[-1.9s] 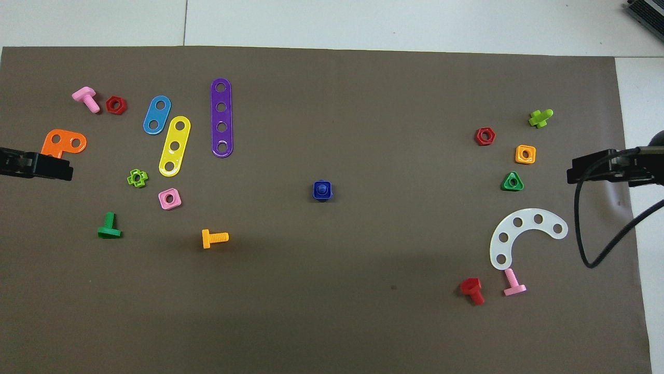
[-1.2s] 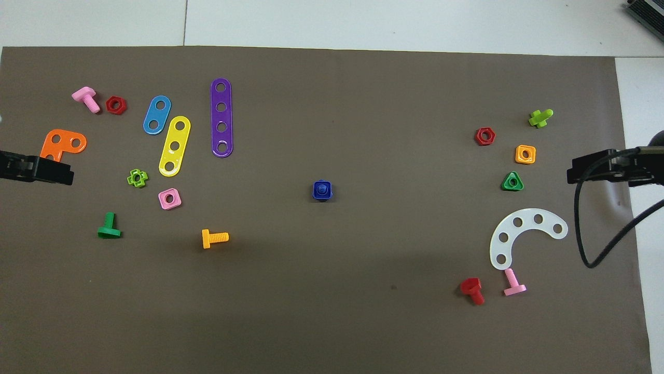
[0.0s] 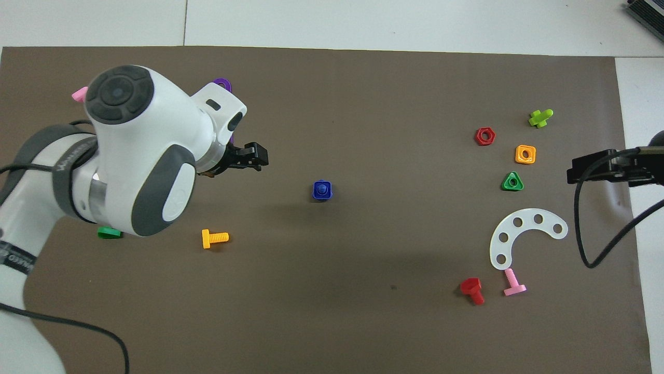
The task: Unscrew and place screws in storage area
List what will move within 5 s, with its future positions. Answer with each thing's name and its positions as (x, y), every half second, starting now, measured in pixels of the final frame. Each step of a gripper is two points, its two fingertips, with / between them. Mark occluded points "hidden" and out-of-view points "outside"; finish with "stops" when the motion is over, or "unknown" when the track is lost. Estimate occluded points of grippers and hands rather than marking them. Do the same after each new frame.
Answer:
blue square nut: (323, 190) (323, 190) (323, 190) (323, 190) hidden hidden hidden hidden (315, 180) (264, 157) (219, 162)
robot's left gripper: (257, 164)/(213, 171) (326, 166)/(288, 169) (340, 178)/(305, 178) (340, 187)/(308, 187) (338, 190)/(311, 189) (335, 190)/(312, 189) (330, 191)/(313, 190) (329, 190)/(311, 189) (325, 184)/(306, 183) (273, 149)/(254, 150) (224, 162)/(206, 161)

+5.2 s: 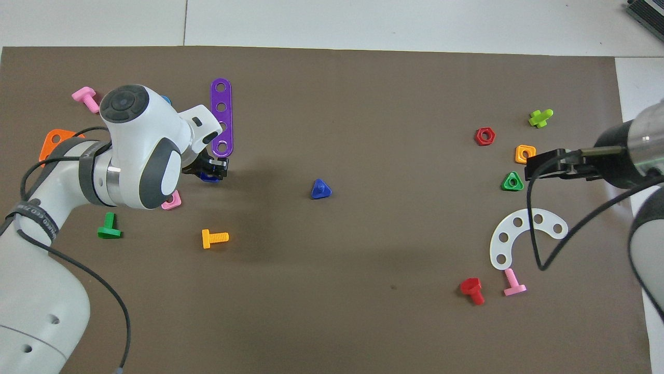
blue triangular-head screw: (321, 190) (321, 190) (321, 190) (321, 190) hidden hidden hidden hidden (393, 153) (484, 153) (487, 173)
robot's left gripper: (220, 174)/(202, 172) (221, 184)/(202, 182) (224, 178)/(189, 174) (159, 162)/(120, 158) (113, 165)/(67, 163) (71, 162)/(15, 160) (67, 166)/(11, 163) (65, 164)/(9, 162) (66, 163)/(10, 161) (71, 162)/(15, 160) (75, 162)/(19, 159)
robot's right gripper: (584, 173)/(528, 173) (439, 165)/(392, 164) (370, 165)/(329, 164) (336, 175)/(306, 175) (334, 185)/(311, 186) (336, 189)/(314, 190) (332, 189)/(317, 190) (327, 188)/(319, 188) (401, 147)/(393, 147) (505, 150)/(497, 150) (492, 177)/(484, 177)

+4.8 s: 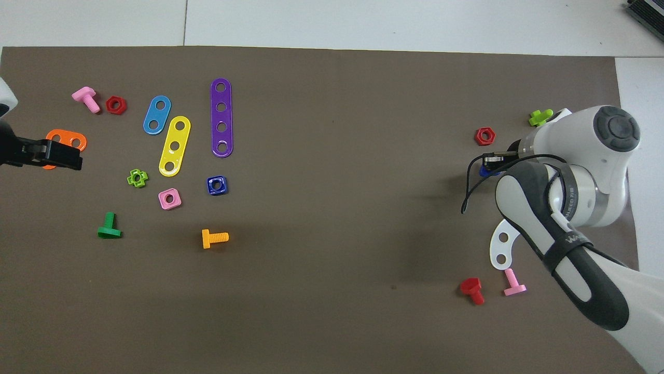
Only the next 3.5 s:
robot's left gripper: (75, 162)/(18, 159) (75, 162)/(19, 159) (74, 162)/(18, 160) (74, 162)/(18, 160) (71, 162)/(15, 160) (77, 166)/(23, 163) (82, 174)/(29, 169) (86, 175)/(34, 171)
robot's right gripper: (496, 168)/(489, 167) (492, 177)/(484, 177) (532, 150)/(495, 147) (630, 173)/(578, 166) outside/(613, 173) outside/(609, 175) outside/(608, 176) (663, 180)/(604, 178)

